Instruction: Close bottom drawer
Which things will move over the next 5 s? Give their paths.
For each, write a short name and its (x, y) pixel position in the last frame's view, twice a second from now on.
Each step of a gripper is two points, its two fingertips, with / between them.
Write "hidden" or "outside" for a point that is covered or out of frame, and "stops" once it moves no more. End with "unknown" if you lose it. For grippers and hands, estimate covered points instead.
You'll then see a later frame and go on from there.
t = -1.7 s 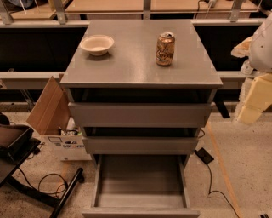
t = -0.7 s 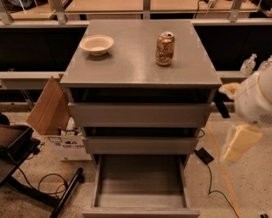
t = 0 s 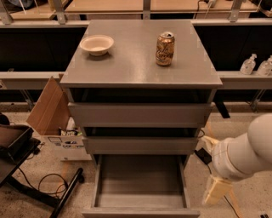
robot gripper with yellow fingers: (202, 138)/(206, 203) (198, 142)/(196, 203) (193, 156)/(189, 211) (191, 181)/(185, 216) (184, 205)/(182, 216) (178, 216)/(179, 216) (180, 216)/(179, 216) outside outside outside outside

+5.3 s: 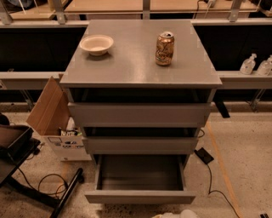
grey drawer: (140, 179) (140, 176) (140, 171) (140, 167) (140, 167) (140, 166) stops
robot gripper with yellow fingers: (151, 216)/(151, 216) (147, 205)/(148, 207) (145, 195)/(146, 198) (144, 187)/(145, 190) (143, 176)/(144, 178) (143, 173)/(143, 176) (142, 172)/(142, 174) (141, 171)/(141, 173) (140, 179)/(141, 181) (156, 181)/(157, 184) (175, 175)/(175, 178)

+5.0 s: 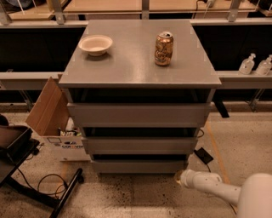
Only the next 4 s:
robot gripper with yellow fingers: (175, 175)/(175, 178) (177, 166)/(177, 169) (179, 166)/(179, 169) (181, 170)/(181, 173) (193, 176)/(192, 180) outside outside outside outside

